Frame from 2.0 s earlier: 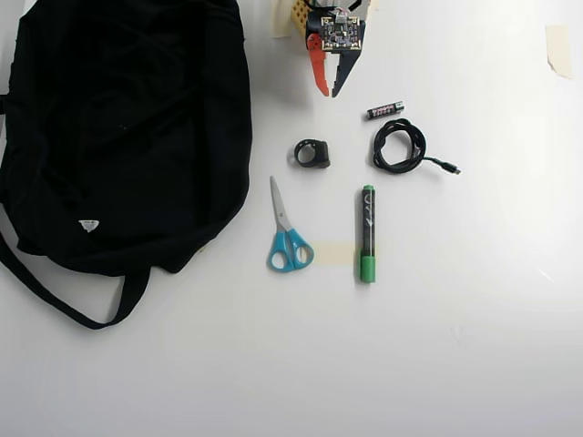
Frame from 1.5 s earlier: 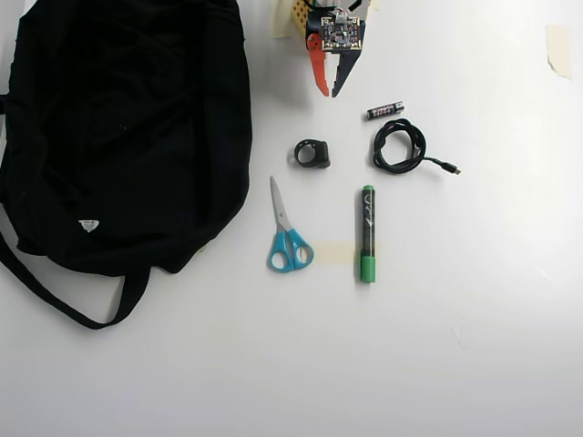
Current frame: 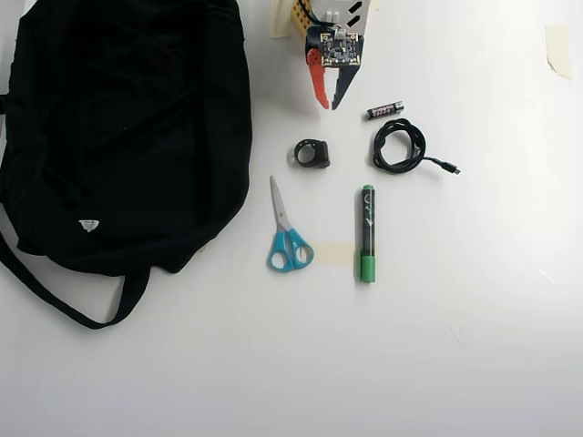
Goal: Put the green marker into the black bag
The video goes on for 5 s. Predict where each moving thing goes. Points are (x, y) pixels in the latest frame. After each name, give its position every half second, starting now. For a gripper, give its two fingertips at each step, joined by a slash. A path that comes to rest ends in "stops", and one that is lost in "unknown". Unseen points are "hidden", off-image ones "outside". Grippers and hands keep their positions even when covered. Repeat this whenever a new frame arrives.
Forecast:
gripper: (334, 114)/(334, 114) (362, 133)/(362, 133) (377, 157)/(377, 157) (396, 208)/(395, 208) (408, 251)/(407, 251) (391, 253)/(390, 253) (420, 249)/(419, 249) (404, 218)/(404, 219) (392, 178)/(392, 178) (408, 160)/(408, 160) (396, 165)/(393, 167)

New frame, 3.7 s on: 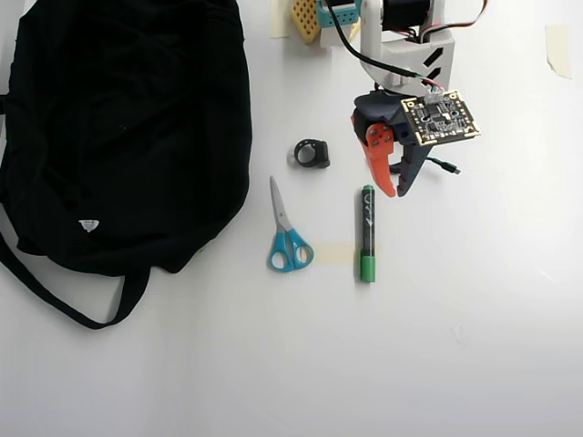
gripper: (400, 206)/(400, 206) (391, 173)/(391, 173) (405, 160)/(404, 160) (394, 172)/(379, 184) (396, 201)/(372, 218) (388, 204)/(363, 223) (391, 216)/(367, 235) (389, 221)/(366, 239) (388, 221)/(365, 238) (388, 221)/(380, 226) (387, 220)/(383, 223)

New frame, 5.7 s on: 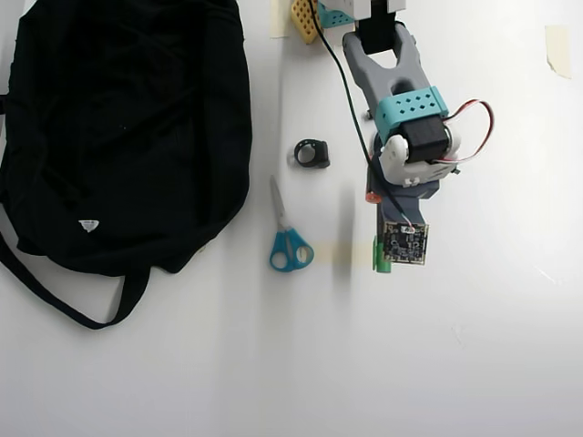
green marker: (383, 218) (382, 195) (364, 140) (276, 109) (171, 46) (148, 84) (146, 95) stops
gripper: (393, 205)/(388, 209) (393, 185)/(387, 189) (374, 133)/(368, 136) (297, 110)/(290, 111) (201, 68)/(194, 64) (155, 94)/(136, 78) (328, 165)/(328, 165) (366, 126)/(366, 126) (376, 99)/(376, 99) (369, 99)/(369, 99) (353, 94)/(353, 94)

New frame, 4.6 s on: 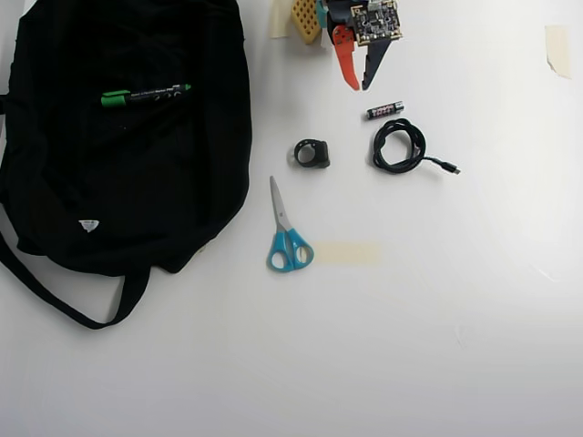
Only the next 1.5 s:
gripper: (366, 97)/(366, 97) (353, 95)/(352, 95) (349, 98)/(349, 98) (348, 98)/(348, 98)

